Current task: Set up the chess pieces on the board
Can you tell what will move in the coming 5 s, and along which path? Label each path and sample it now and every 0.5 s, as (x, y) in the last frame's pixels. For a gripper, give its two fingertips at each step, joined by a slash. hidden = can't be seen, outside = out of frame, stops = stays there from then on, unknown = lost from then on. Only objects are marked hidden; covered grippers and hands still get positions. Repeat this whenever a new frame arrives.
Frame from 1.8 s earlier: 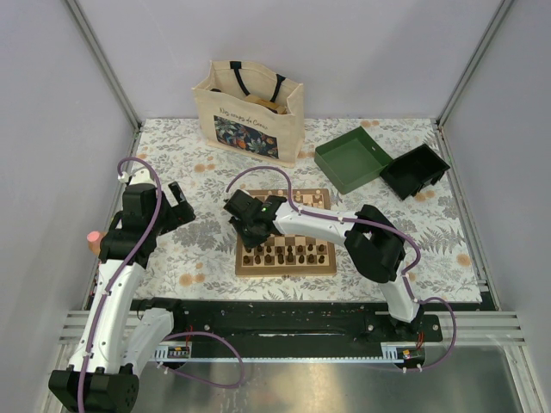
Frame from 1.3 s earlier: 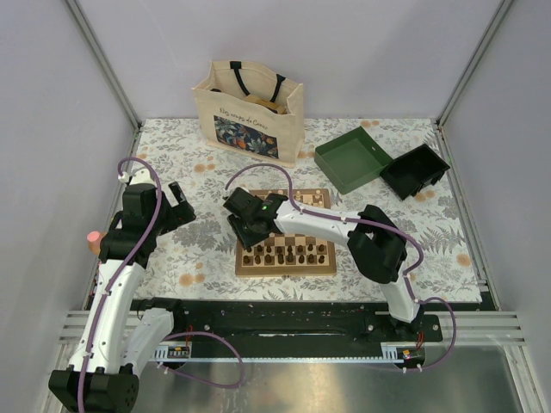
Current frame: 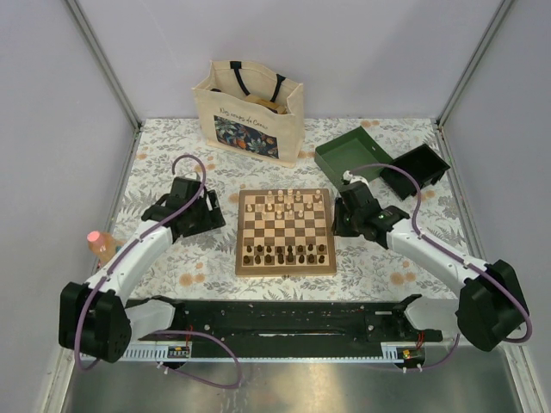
white chess knight: (264, 214) (264, 214) (264, 214) (266, 216) (266, 221) (264, 225) stops
robot's left gripper: (203, 229)/(224, 222) (219, 225)/(221, 224) (227, 229)/(228, 229) (239, 235)/(240, 235) (241, 248)/(242, 248) (241, 256)/(241, 256) (222, 247)/(233, 246) (187, 213)/(217, 209) stops
robot's right gripper: (333, 228)/(338, 229) (339, 226)/(341, 227) (335, 219)/(337, 220) (334, 221)/(336, 221) (334, 220)/(336, 220) (333, 221)/(337, 221) (328, 206)/(336, 206) (294, 199)/(301, 198) (287, 208)/(294, 207) (286, 212)/(293, 211) (286, 215)/(293, 214)

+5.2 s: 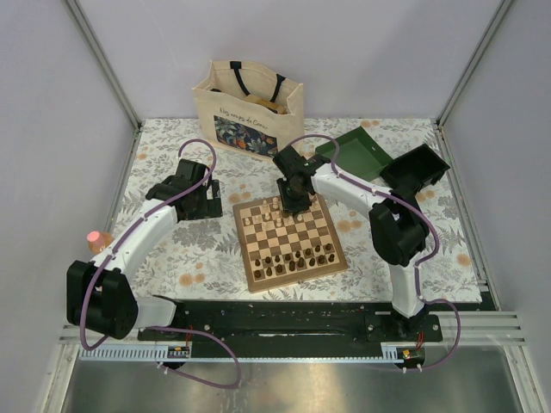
white chess knight: (289, 219) (289, 219) (289, 219) (289, 219) (291, 209) (298, 196) (303, 193) (302, 196) stops
robot's right gripper: (287, 216)/(292, 215) (287, 215)/(292, 215) (287, 216)/(292, 216) (289, 218)/(291, 217) (292, 208)/(294, 208) (298, 189)/(299, 188) (304, 191)/(305, 191) (303, 193)/(304, 193) stops

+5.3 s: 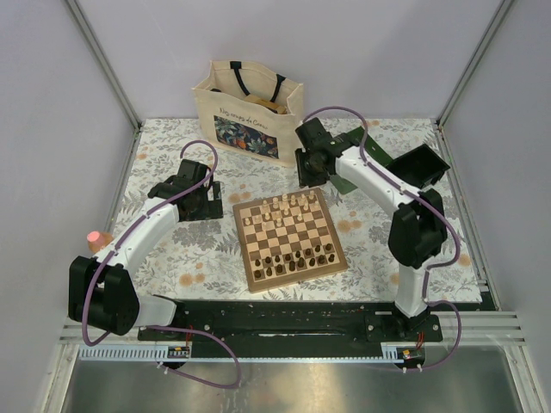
robot's right gripper: (302, 186)/(309, 186) (298, 208)/(305, 207) (298, 213)/(305, 212) (299, 214)/(304, 214) (299, 214)/(301, 214) (294, 206)/(296, 206) (294, 209)/(298, 208) (293, 206)/(299, 206) (273, 215)/(280, 213) (260, 222)/(269, 219) (261, 224)/(269, 221)

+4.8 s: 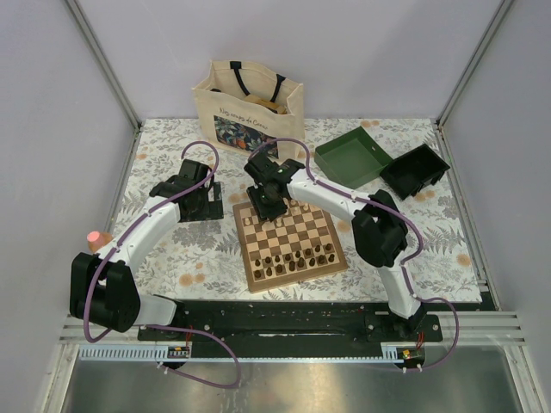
white chess knight: (264, 225) (264, 225) (264, 225) (263, 226) (257, 205) (251, 204) (251, 206) stops
robot's right gripper: (261, 224)/(270, 220) (260, 225)/(267, 222) (261, 225)/(267, 223) (263, 224)/(264, 224) (254, 203)/(255, 202) (249, 199)/(250, 199) (251, 203)/(252, 203) (252, 204)/(253, 204) (254, 206)/(255, 206) stops

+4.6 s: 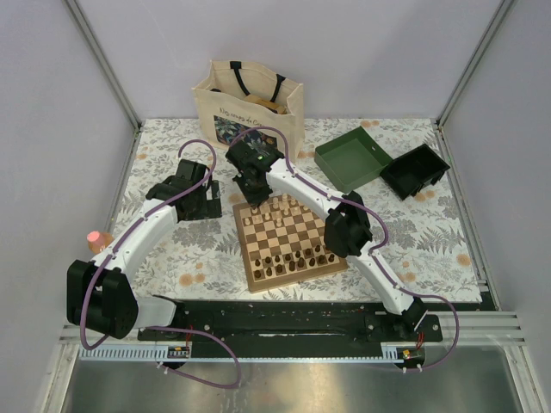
robot's left gripper: (185, 217)/(215, 214) (185, 217)/(215, 214) (185, 217)/(215, 214) (201, 216)/(231, 216) (253, 209)/(277, 215) (270, 219)/(286, 224) (275, 219)/(286, 222) (277, 220)/(284, 222) (278, 219)/(284, 221) (279, 218)/(283, 220) (278, 213)/(282, 215)
robot's right gripper: (255, 207)/(256, 207) (252, 208)/(258, 205) (264, 199)/(271, 195) (287, 210)/(295, 208) (325, 189)/(334, 189) (343, 179)/(351, 180) (340, 178)/(348, 179) (337, 181)/(346, 181) stops

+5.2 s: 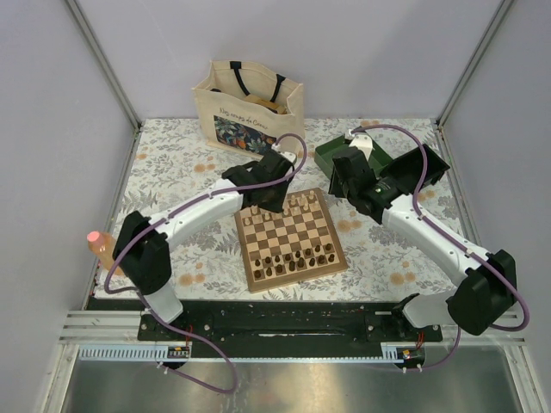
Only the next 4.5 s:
white chess rook: (275, 213) (256, 204) (240, 198) (241, 205) (242, 209) stops
robot's left gripper: (277, 207)/(281, 208) (264, 190)/(267, 191) (239, 194)/(243, 194) (240, 201)/(244, 201) (242, 205)/(246, 206) (243, 208)/(247, 208) (243, 209)/(247, 209) (242, 209)/(249, 210) (225, 197)/(254, 199) (185, 195)/(214, 186)
robot's right gripper: (334, 182)/(342, 183) (333, 180)/(341, 180) (331, 180)/(339, 181) (330, 180)/(338, 181) (328, 182)/(336, 183) (328, 182)/(336, 183) (328, 182)/(336, 182) (328, 182)/(336, 182) (333, 179)/(344, 180) (381, 181)/(407, 194)

